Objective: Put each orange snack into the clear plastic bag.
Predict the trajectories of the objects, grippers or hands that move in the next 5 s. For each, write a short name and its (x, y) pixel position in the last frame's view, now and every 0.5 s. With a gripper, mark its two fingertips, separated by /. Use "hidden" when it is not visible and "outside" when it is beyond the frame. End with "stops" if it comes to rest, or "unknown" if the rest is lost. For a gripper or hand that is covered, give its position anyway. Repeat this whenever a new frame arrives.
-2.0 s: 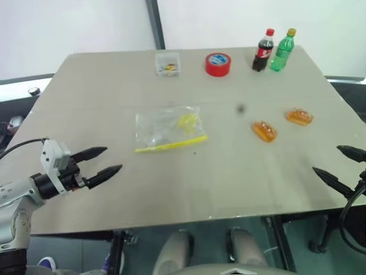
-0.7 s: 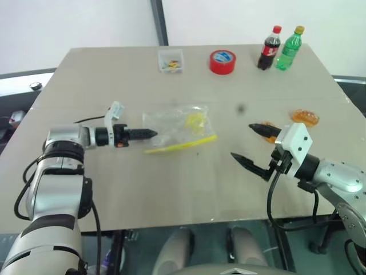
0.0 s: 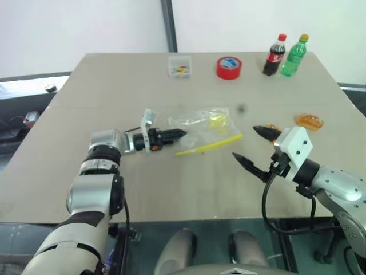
clear plastic zip bag: (204, 131) (215, 129) (211, 126) (207, 122) (208, 117) (202, 112) (200, 112) (202, 113) (203, 113) (204, 111) (206, 110)
orange bread roll: (274, 135) (272, 134) (271, 132) (270, 132) (267, 130) (265, 129) (265, 129) (265, 129) (265, 129) hidden hidden
orange bread roll: (309, 121) (307, 120) (306, 118) (305, 117) (302, 115) stops
left gripper: (187, 132)/(182, 136) (203, 135)/(198, 140) (206, 129)/(204, 131) (201, 123)/(200, 125) (196, 120)/(199, 129) (202, 117)/(208, 134) (206, 119)/(209, 129) (205, 119)/(209, 129) (204, 115)/(209, 130) (204, 117)/(207, 124) (201, 116)/(202, 118)
right gripper: (232, 152)/(253, 127) (230, 149)/(250, 127) (228, 146)/(240, 127) (232, 129)/(235, 123) (236, 110)/(239, 106) (229, 105)/(231, 103) (225, 105)/(227, 102) (227, 105)/(229, 102) (228, 106)/(230, 104) (228, 106)/(230, 104) (232, 111)/(235, 107)

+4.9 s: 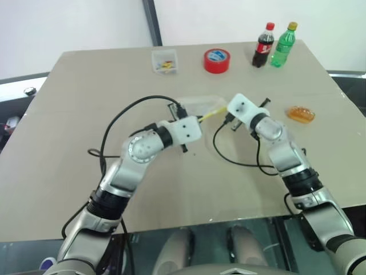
clear plastic zip bag: (205, 110) (209, 110) (209, 112) (206, 115) (203, 117) (201, 118) (197, 123) (191, 123) (191, 117) (190, 112) (188, 108)
orange bread roll: hidden hidden hidden hidden (265, 129) (265, 129) (264, 129) (264, 129) (266, 129) (261, 125) (255, 119)
left gripper: (202, 116)/(204, 119) (197, 112)/(198, 115) (194, 115)/(195, 117) (192, 119)/(193, 122) (190, 124)/(190, 127) (191, 125)/(192, 128) (189, 134)/(190, 136) (182, 134)/(183, 137) (180, 127)/(180, 129) (179, 121)/(179, 123) (179, 117)/(179, 119)
right gripper: (229, 108)/(232, 105) (244, 122)/(250, 115) (241, 124)/(247, 118) (226, 121)/(230, 117) (210, 118)/(212, 116) (210, 119)/(212, 117) (219, 130)/(220, 127) (208, 131)/(211, 128) (214, 129)/(222, 108) (229, 127)/(236, 109) (246, 125)/(249, 117)

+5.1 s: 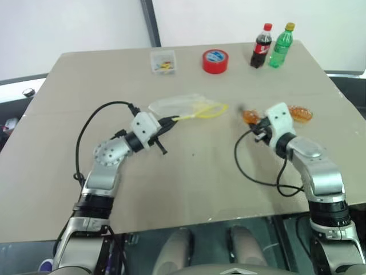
clear plastic zip bag: (188, 107) (185, 111) (185, 120) (185, 130) (203, 113) (228, 100) (229, 97) (227, 92) (228, 88) stops
orange bread roll: (253, 118) (220, 117) (209, 116) (203, 125) (222, 108) (240, 97) (242, 95) (235, 82) (233, 78) (229, 74) (231, 74)
left gripper: (179, 116)/(179, 119) (184, 120)/(184, 123) (187, 135)/(188, 137) (190, 146)/(190, 149) (194, 145)/(194, 148) (201, 137)/(201, 139) (186, 123)/(194, 137) (193, 127)/(203, 140) (215, 131)/(224, 144) (221, 126)/(230, 140) (228, 127)/(229, 129)
right gripper: (249, 124)/(252, 119) (217, 124)/(220, 119) (202, 121)/(210, 116) (202, 131)/(207, 124) (220, 116)/(226, 108) (237, 106)/(245, 100) (238, 103)/(245, 97) (236, 93)/(241, 85) (232, 88)/(238, 80) (229, 84)/(234, 77) (230, 84)/(236, 77)

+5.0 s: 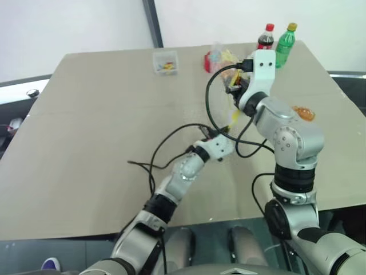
clear plastic zip bag: (228, 85) (229, 94) (212, 116) (208, 116) (207, 115) (206, 115) (204, 116) (201, 119) (198, 124) (196, 121) (196, 115)
orange bread roll: (231, 74) (243, 94) (223, 118) (224, 120) (222, 120) (222, 120) (219, 121) (216, 124) (213, 128) (204, 123) (206, 121)
orange bread roll: (301, 113) (302, 114) (302, 115) (302, 115) (302, 114) (293, 115) (248, 121) (220, 128) (213, 125) (219, 119) (217, 120)
left gripper: (228, 127)/(229, 129) (199, 108)/(201, 110) (192, 119)/(193, 122) (183, 116)/(184, 119) (185, 111)/(186, 114) (183, 114)/(184, 116) (181, 114)/(182, 117) (181, 120)/(182, 123) (184, 132)/(185, 135) (182, 129)/(183, 132) (187, 119)/(188, 121)
right gripper: (230, 84)/(236, 77) (239, 101)/(245, 93) (218, 125)/(232, 112) (249, 124)/(266, 107) (299, 120)/(306, 111) (290, 122)/(296, 114) (249, 129)/(256, 121) (220, 137)/(228, 129) (211, 132)/(218, 126) (210, 124)/(224, 116) (201, 127)/(209, 103)

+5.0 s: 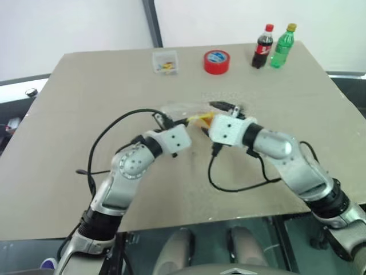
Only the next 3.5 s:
clear plastic zip bag: (196, 115) (196, 114) (194, 113) (195, 114) (200, 112) (208, 112) (212, 107) (225, 88)
orange bread roll: (206, 121) (204, 121) (202, 120) (202, 120) (202, 119) (210, 117) (214, 114) (230, 91)
orange bread roll: (217, 120) (214, 119) (213, 119) (213, 119) (214, 117) (222, 116) (226, 112) (242, 88)
left gripper: (187, 119)/(188, 121) (186, 116)/(188, 119) (188, 115)/(189, 118) (188, 115)/(189, 118) (188, 109)/(189, 112) (182, 104)/(184, 107) (181, 95)/(182, 99) (190, 77)/(192, 80)
right gripper: (201, 127)/(209, 103) (195, 121)/(197, 112) (193, 120)/(194, 112) (194, 116)/(194, 112) (200, 112)/(200, 109) (231, 110)/(232, 106) (245, 103)/(246, 99) (263, 79)/(265, 75)

